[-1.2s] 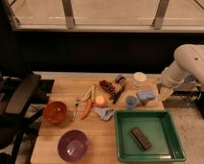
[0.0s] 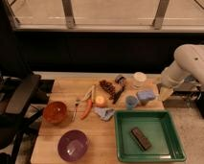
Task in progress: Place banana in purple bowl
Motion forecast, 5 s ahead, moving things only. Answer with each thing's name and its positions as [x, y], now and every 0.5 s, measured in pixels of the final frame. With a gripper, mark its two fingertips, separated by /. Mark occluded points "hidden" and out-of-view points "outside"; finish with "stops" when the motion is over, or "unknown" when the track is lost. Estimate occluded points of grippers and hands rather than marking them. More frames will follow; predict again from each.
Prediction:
robot's right gripper: [160, 102]/[154, 85] [160, 102]/[154, 85] [160, 102]/[154, 85] [153, 99]/[144, 82] [133, 97]/[121, 82] [134, 97]/[121, 82] [121, 90]/[107, 77] [105, 88]/[90, 79] [103, 89]/[88, 80] [101, 90]/[86, 83] [99, 93]/[84, 88]

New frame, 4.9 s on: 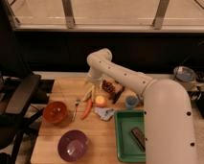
peeled banana: [90, 93] [90, 93] [90, 93] [88, 93] [87, 89] [85, 89] [80, 94] [75, 100] [71, 115] [69, 132] [69, 145]
robot's right gripper: [99, 93]/[84, 87] [98, 95]/[83, 90] [96, 98]/[82, 93] [91, 99]/[84, 97] [89, 93]/[88, 93] [86, 93]/[85, 92] [79, 103]/[78, 102] [79, 103]/[78, 102] [75, 115]/[73, 115] [71, 142]/[69, 142] [75, 153]/[65, 154]

